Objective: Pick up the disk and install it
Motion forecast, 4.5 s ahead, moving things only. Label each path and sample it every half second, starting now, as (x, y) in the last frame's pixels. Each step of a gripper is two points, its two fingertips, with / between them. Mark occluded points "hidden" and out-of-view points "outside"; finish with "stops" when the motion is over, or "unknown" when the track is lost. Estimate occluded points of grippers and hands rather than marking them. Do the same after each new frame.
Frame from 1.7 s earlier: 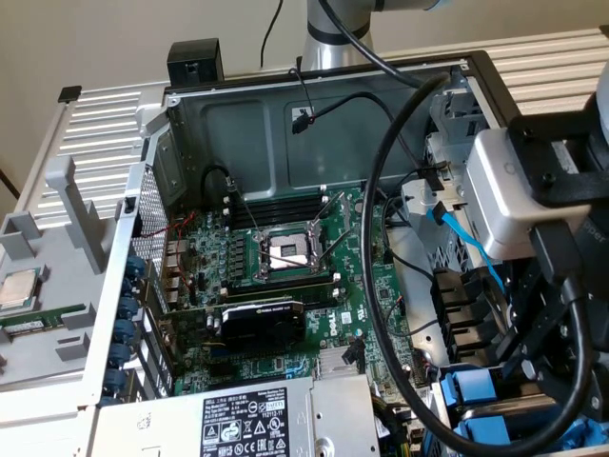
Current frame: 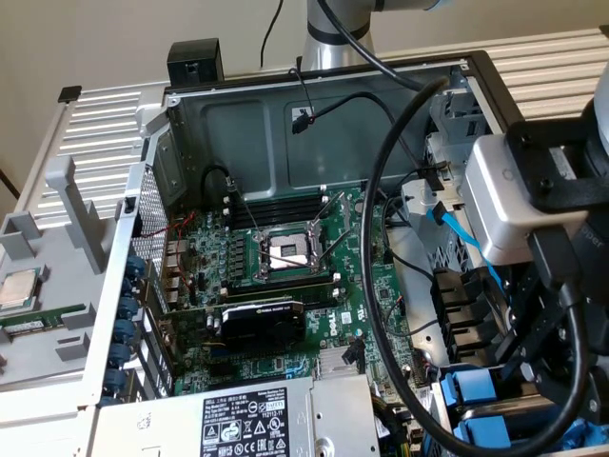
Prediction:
black robot gripper: (501, 377)/(521, 390) (501, 377)/(521, 390) (501, 377)/(521, 390) (501, 377)/(521, 390) (501, 377)/(521, 390) (504, 381)/(518, 392) (506, 379)/(516, 390) (509, 370)/(518, 381) (511, 361)/(520, 372) (513, 351)/(522, 364)

